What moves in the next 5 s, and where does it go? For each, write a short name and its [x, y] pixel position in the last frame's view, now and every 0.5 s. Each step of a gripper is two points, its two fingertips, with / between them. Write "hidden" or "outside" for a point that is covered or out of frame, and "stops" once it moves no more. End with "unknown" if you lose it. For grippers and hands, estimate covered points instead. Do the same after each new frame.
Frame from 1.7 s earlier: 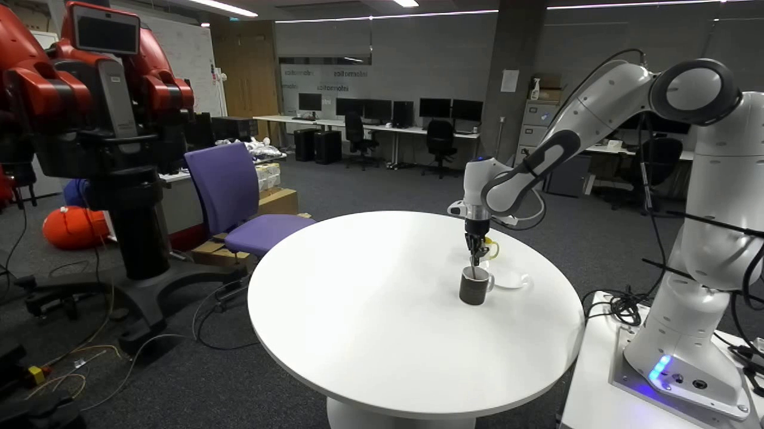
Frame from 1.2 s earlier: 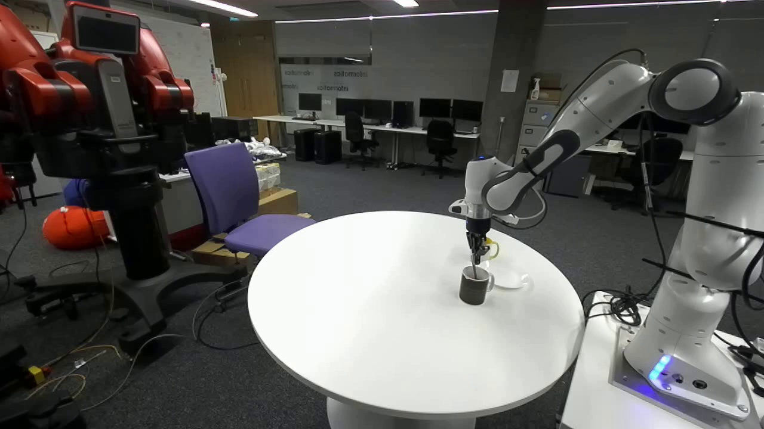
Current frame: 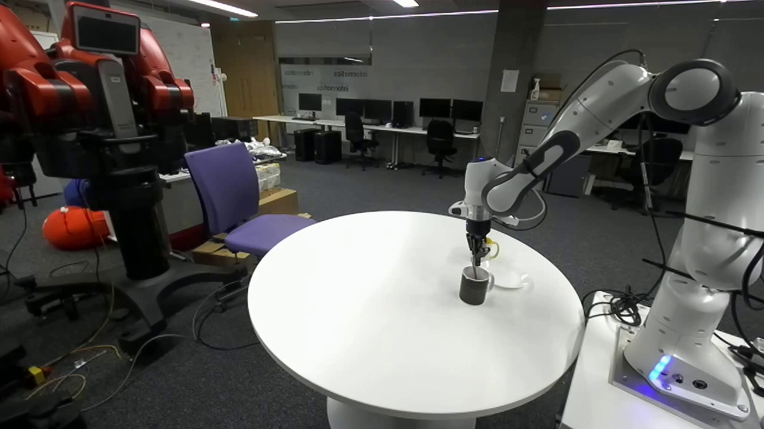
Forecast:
metal spoon: [475, 276] [475, 279] [475, 277] [475, 276] [474, 276] [474, 276] [475, 270] [477, 261] [479, 251] [483, 242] [488, 232]
gripper: [476, 265]/[476, 265] [475, 268]/[476, 268] [475, 265]/[475, 265] [477, 265]/[477, 265] [475, 266]/[475, 266] [474, 265]/[474, 265] [475, 263]/[475, 263] [479, 253]/[479, 253] [480, 240]/[480, 240] [479, 228]/[479, 228] [490, 221]/[490, 221]

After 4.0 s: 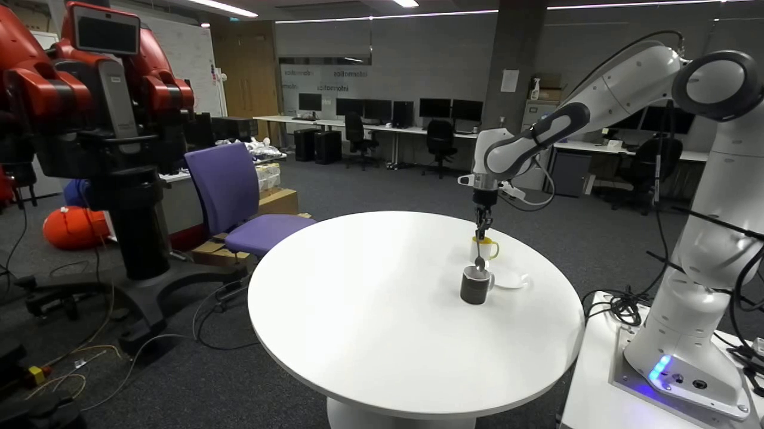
metal spoon: [479, 251] [483, 242] [488, 232] [509, 239] [520, 244] [526, 247] [532, 250] [530, 248] [528, 249] [530, 254] [532, 256]
gripper: [480, 240]/[480, 240] [479, 228]/[479, 228] [490, 221]/[490, 221] [516, 227]/[516, 227] [529, 233]/[529, 233] [534, 236]/[534, 236] [542, 243]/[542, 243] [540, 242]/[540, 241] [539, 243]/[539, 243] [539, 247]/[539, 247] [543, 252]/[543, 251]

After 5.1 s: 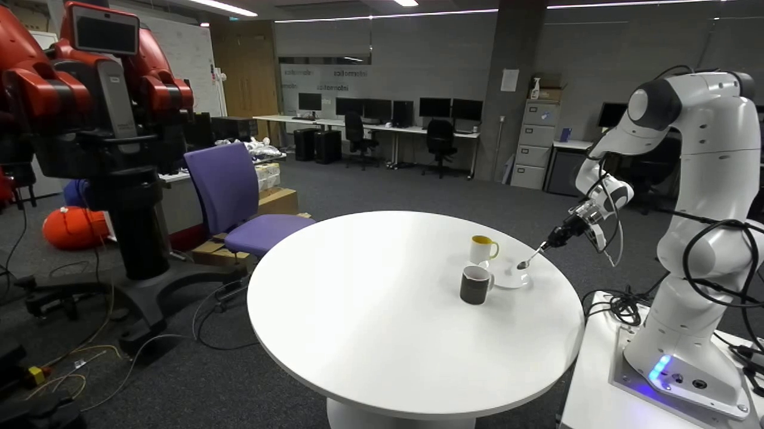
metal spoon: [532, 256] [522, 259] [512, 263] [510, 266] [512, 267] stops
gripper: [542, 252]/[542, 251] [532, 253]/[532, 253] [522, 257]/[522, 257] [519, 260]/[519, 260] [522, 262]/[522, 262] [523, 261]/[523, 260] [527, 263]/[524, 255] [531, 262]/[527, 252] [537, 258]/[533, 249] [547, 239]/[543, 235] [547, 218]/[545, 221]

